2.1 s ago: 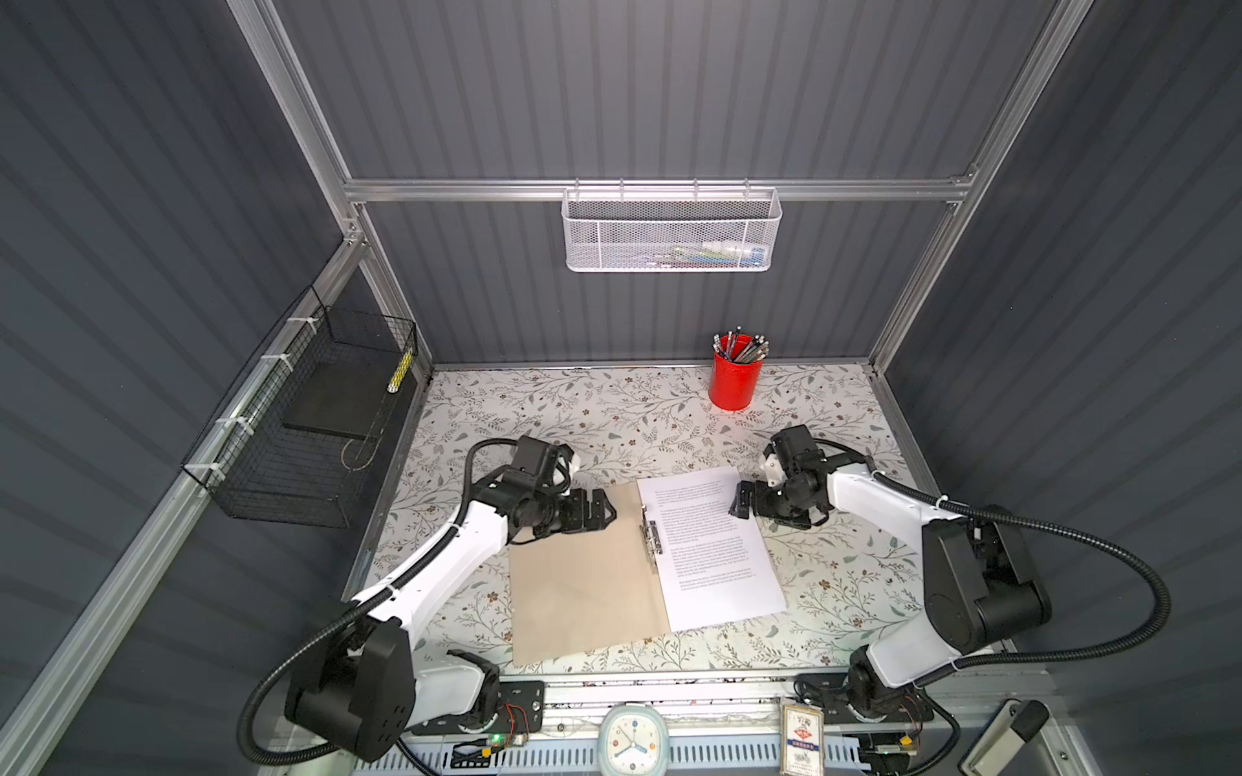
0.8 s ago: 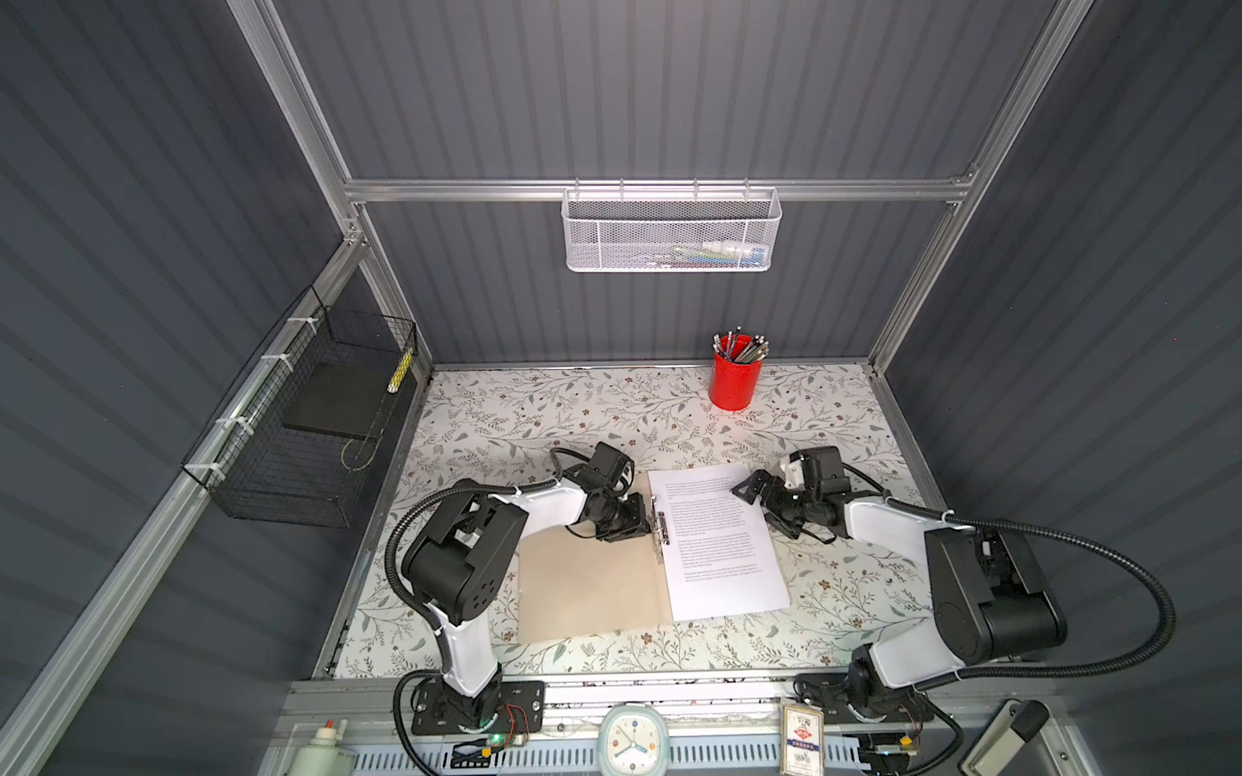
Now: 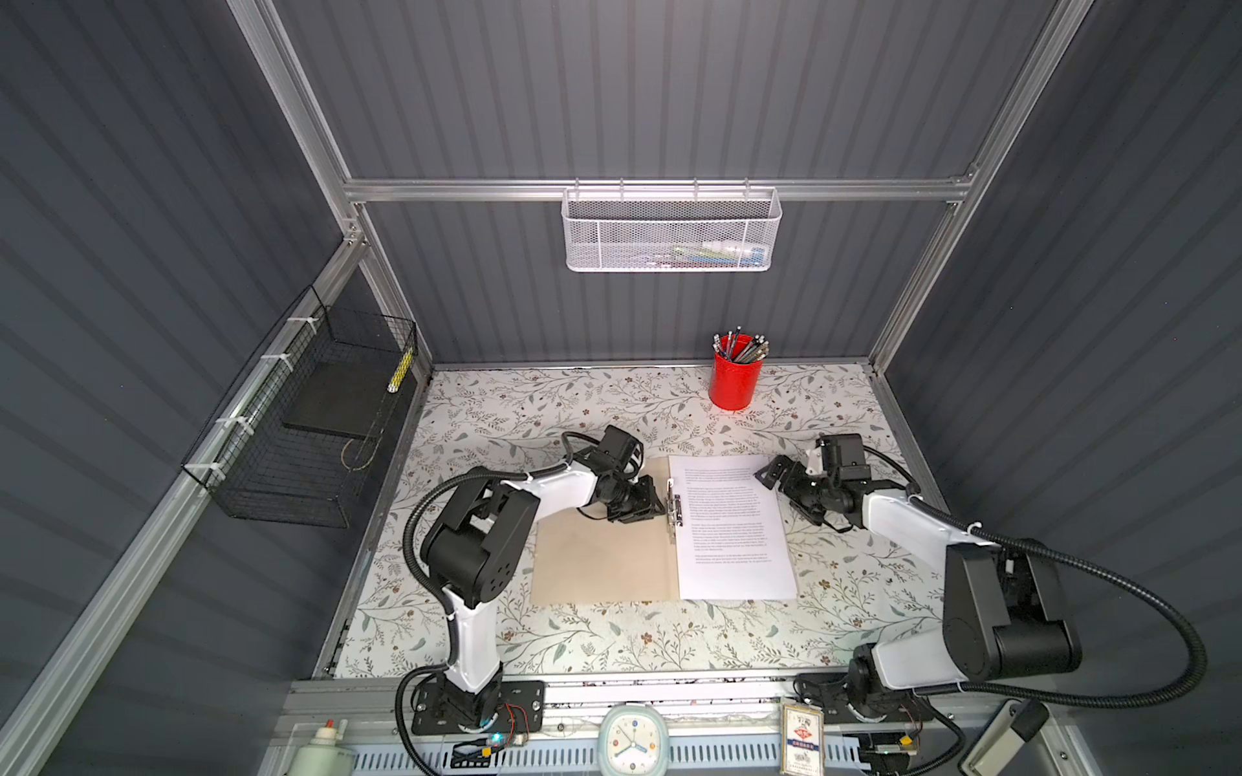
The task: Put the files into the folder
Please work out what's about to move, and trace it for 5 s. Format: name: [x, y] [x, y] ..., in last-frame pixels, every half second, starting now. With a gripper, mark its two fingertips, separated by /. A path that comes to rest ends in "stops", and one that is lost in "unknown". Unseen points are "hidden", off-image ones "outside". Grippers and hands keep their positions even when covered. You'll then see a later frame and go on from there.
robot's left gripper: [655, 514]/[664, 511] [598, 507]/[635, 494] [586, 538]/[625, 526] [591, 534]/[629, 522] [616, 522]/[653, 513] [673, 524]/[708, 526] [689, 554]/[724, 559] stops
robot's right gripper: [758, 477]/[789, 502] [678, 463]/[708, 472] [639, 464]/[666, 470] [675, 453]/[703, 460] [764, 471]/[789, 481] [759, 493]/[774, 499] [752, 491]/[774, 501] [748, 488]/[771, 499] [750, 488]/[774, 499] [746, 487]/[770, 497] [734, 485]/[756, 499]

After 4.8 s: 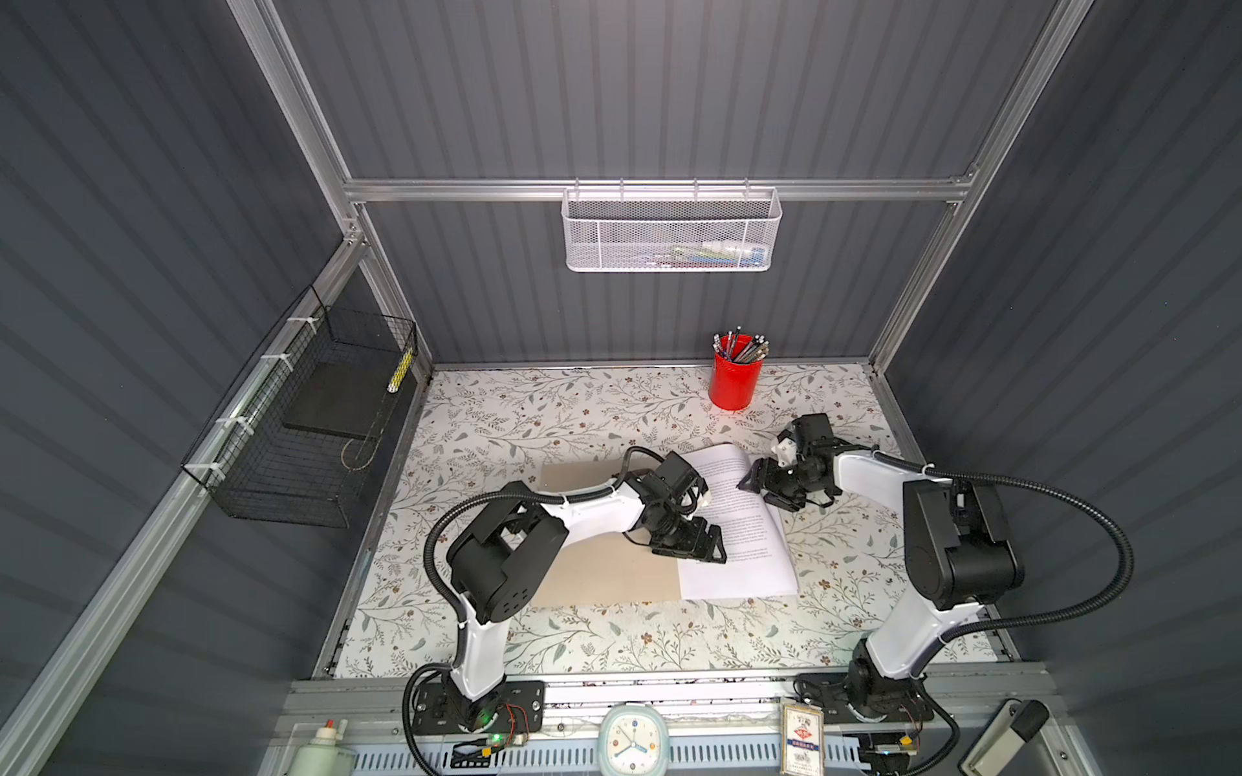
robot's right gripper: [740, 487]/[762, 498] [737, 480]/[756, 493] [752, 488]/[758, 492] [742, 487]/[749, 492] [721, 503]/[725, 507] [743, 505]/[756, 510] [755, 502]/[779, 507] [759, 500]/[784, 512] [762, 504]/[784, 522] [756, 503]/[775, 521] [752, 505]/[769, 520]

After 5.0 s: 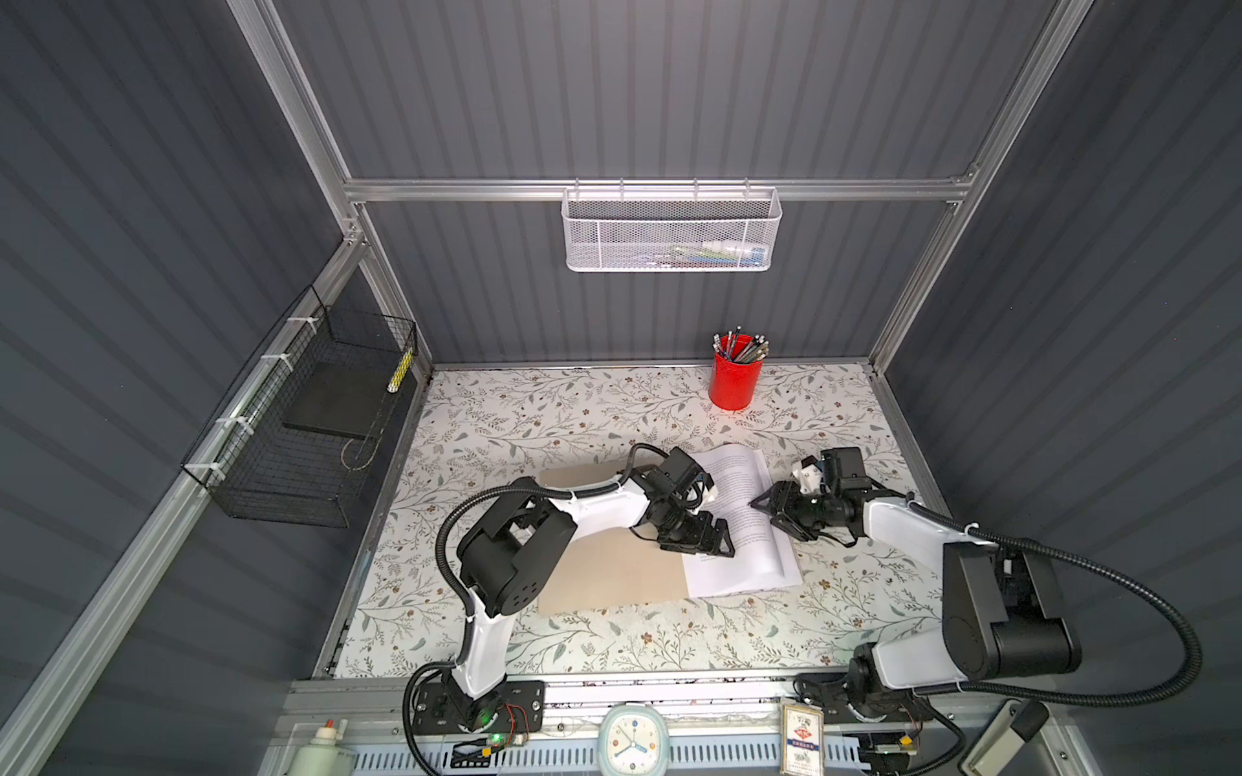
robot's right gripper: [752, 505]/[770, 520] [751, 505]/[757, 510] [761, 508]/[778, 522] [756, 509]/[774, 525] [744, 506]/[761, 522] [719, 511]/[734, 526] [754, 509]/[773, 529] [770, 547]/[792, 570] stops

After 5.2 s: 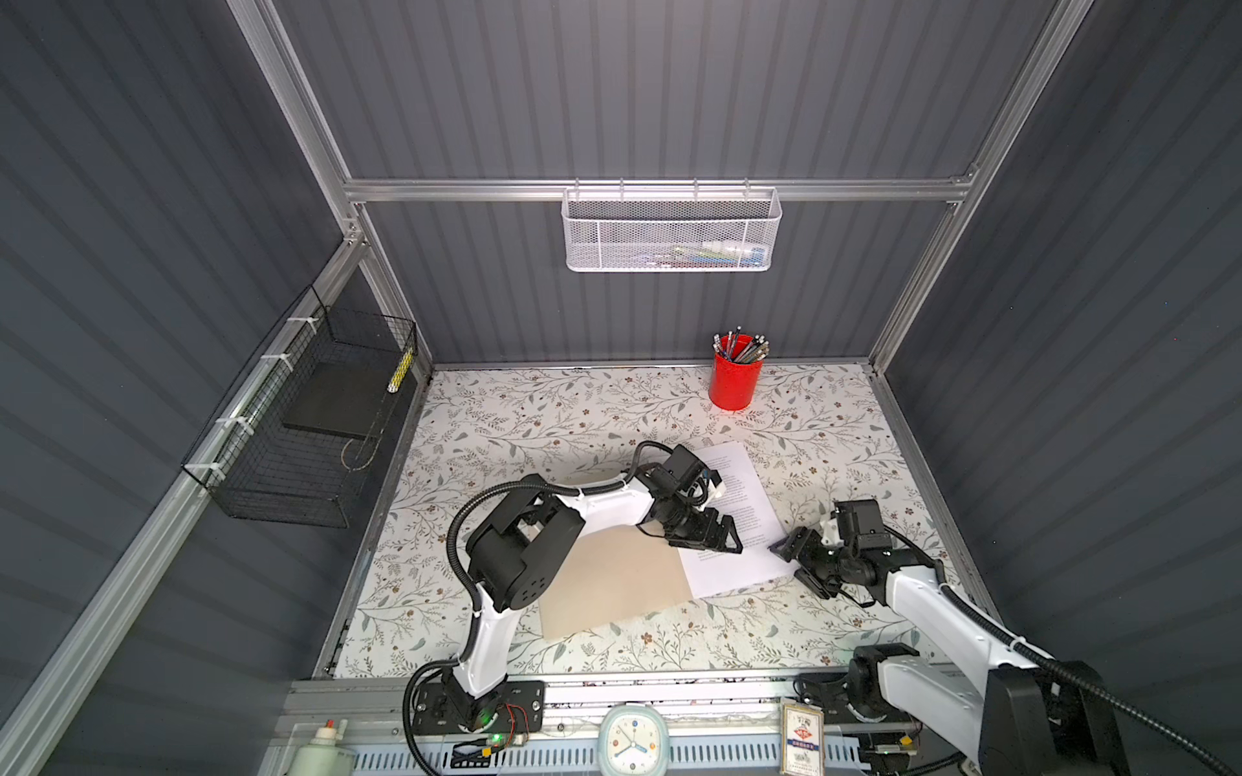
printed white sheet: [724, 516] [722, 516] [722, 514] [720, 514] [718, 514] [717, 514] [715, 514] [714, 514] [711, 513] [710, 511] [704, 490]
robot's left gripper: [708, 547]/[741, 551] [708, 547]/[740, 551] [707, 547]/[740, 551] [704, 546]/[738, 551] [701, 545]/[736, 551] [698, 545]/[733, 550] [697, 545]/[732, 549] [697, 545]/[731, 549] [690, 543]/[726, 546] [680, 500]/[718, 504] [619, 504]/[660, 502]
robot's right gripper: [772, 550]/[794, 573] [773, 549]/[792, 569] [771, 548]/[772, 548] [761, 530]/[761, 530] [753, 530]/[764, 535] [761, 536]/[775, 543] [772, 548]/[786, 556] [776, 550]/[778, 551] [763, 530]/[763, 530] [755, 519]/[755, 519] [751, 487]/[751, 487]

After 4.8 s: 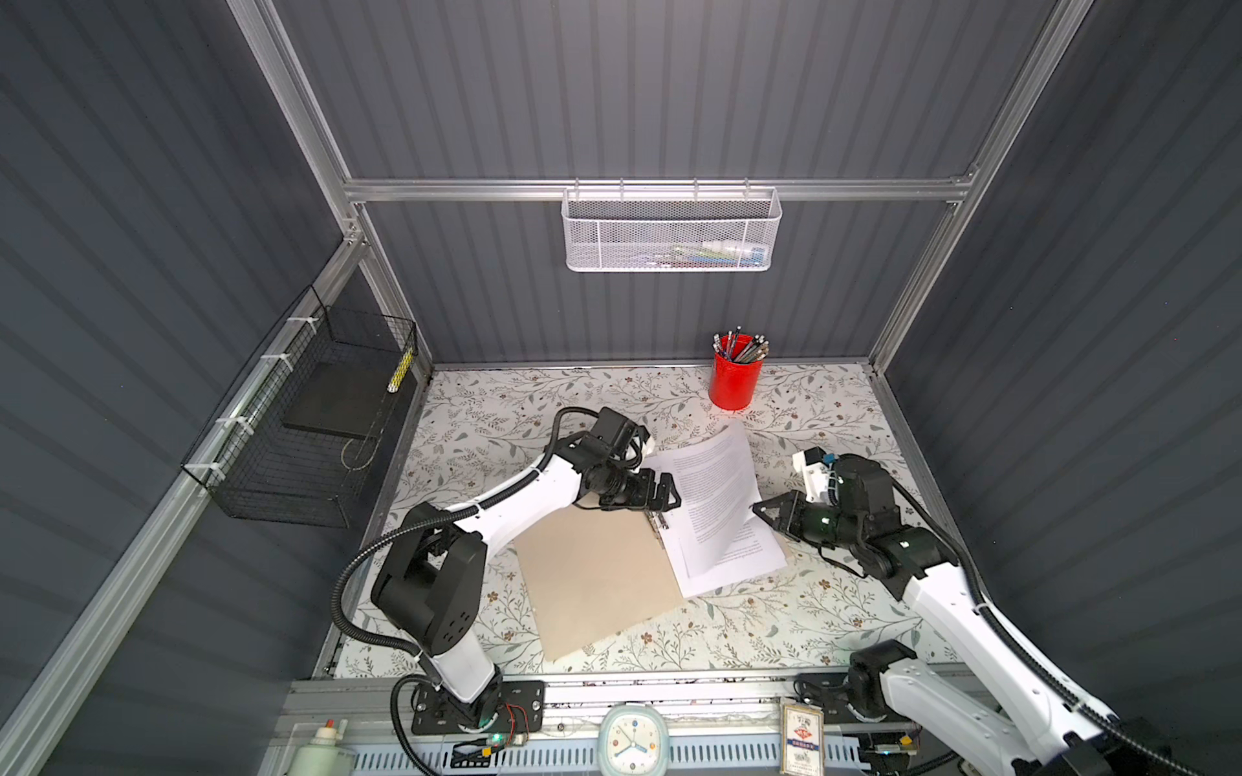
tan folder: [646, 535] [646, 535] [646, 535] [646, 535] [681, 526] [697, 524] stops
printed white sheet: [710, 508] [695, 462] [592, 444] [590, 512] [635, 514] [646, 518] [646, 518] [646, 518] [645, 516] [657, 493] [666, 465]
printed white paper stack: [710, 516] [710, 516] [710, 516] [710, 516] [743, 510] [759, 514] stops
robot's left gripper: [642, 501]/[682, 502] [586, 491]/[626, 481] [514, 475]/[552, 452] [505, 537]/[540, 506] [556, 530]/[590, 506] [561, 500]/[602, 485] [617, 529]/[656, 523] [614, 529]/[654, 526] [614, 529]/[654, 527] [612, 526]/[652, 519] [567, 521]/[606, 504]
robot's right gripper: [754, 509]/[754, 509] [701, 429]/[701, 429] [616, 407]/[616, 407] [654, 514]/[654, 514] [693, 537]/[693, 537] [697, 551]/[697, 551] [670, 551]/[690, 557] [668, 538]/[690, 547] [659, 498]/[674, 503] [668, 494]/[668, 494] [677, 445]/[677, 445]

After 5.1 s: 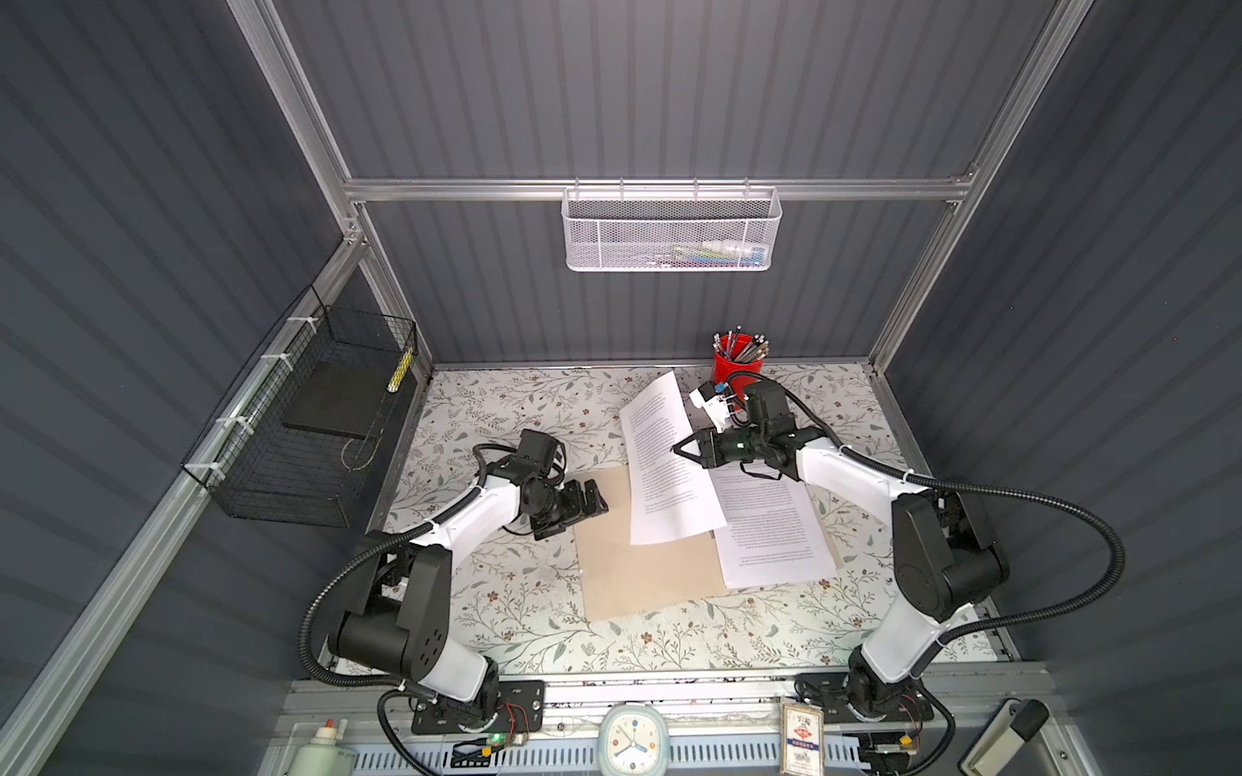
printed white sheet: [668, 460] [655, 476] [649, 499] [648, 501] [648, 494] [646, 500] [643, 515] [643, 527] stops
robot's right gripper: [675, 449]/[675, 449] [663, 464]/[663, 463] [664, 486]/[665, 485] [663, 495]/[667, 494] [667, 490]/[667, 490] [652, 479]/[652, 479] [654, 501]/[654, 501] [664, 518]/[664, 518] [662, 520]/[676, 521] [681, 549]/[687, 550] [690, 561]/[694, 561]

